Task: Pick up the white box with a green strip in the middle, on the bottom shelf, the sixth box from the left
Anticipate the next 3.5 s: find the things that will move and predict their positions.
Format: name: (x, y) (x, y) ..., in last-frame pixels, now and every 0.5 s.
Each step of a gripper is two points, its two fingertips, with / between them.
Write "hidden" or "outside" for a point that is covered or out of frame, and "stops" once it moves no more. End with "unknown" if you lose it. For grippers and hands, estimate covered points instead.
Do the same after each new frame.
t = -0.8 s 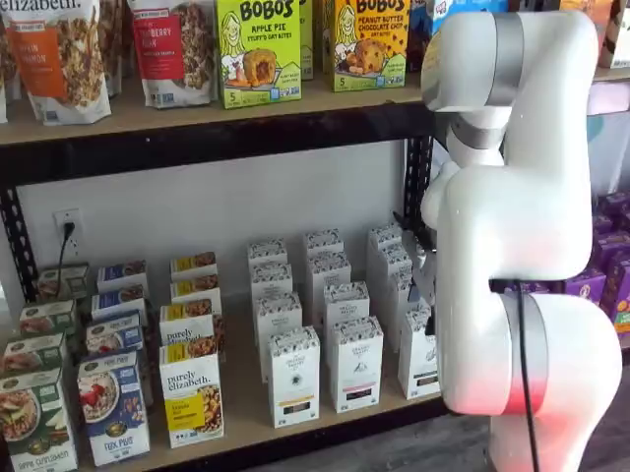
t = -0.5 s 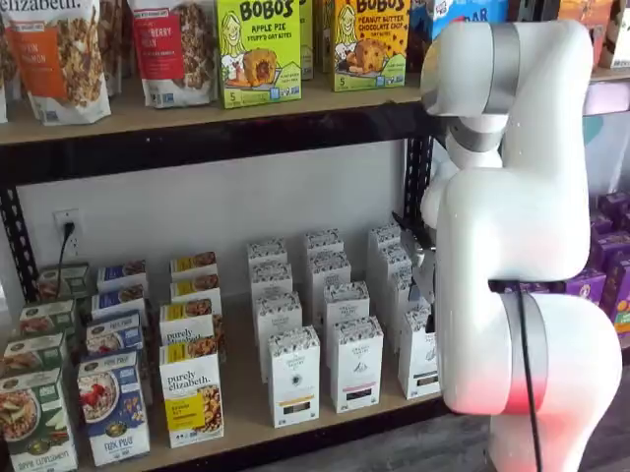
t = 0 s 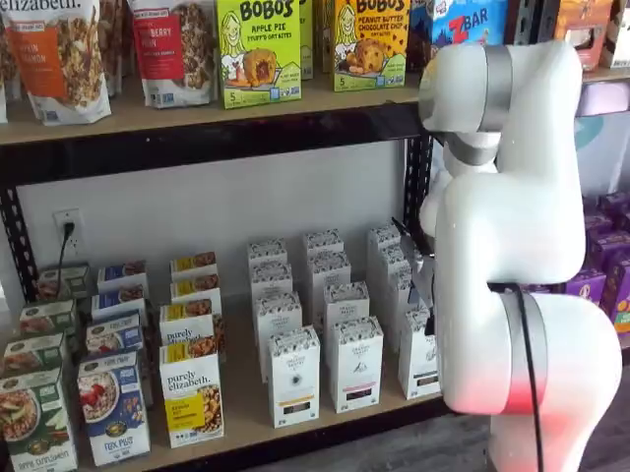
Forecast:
robot gripper: (438, 357)/(477, 349) (435, 353)/(474, 346) (432, 350)/(470, 343) (429, 347)/(467, 340) (429, 347)/(462, 341) (428, 347)/(458, 341) (430, 350)/(460, 344) (432, 356)/(462, 350)

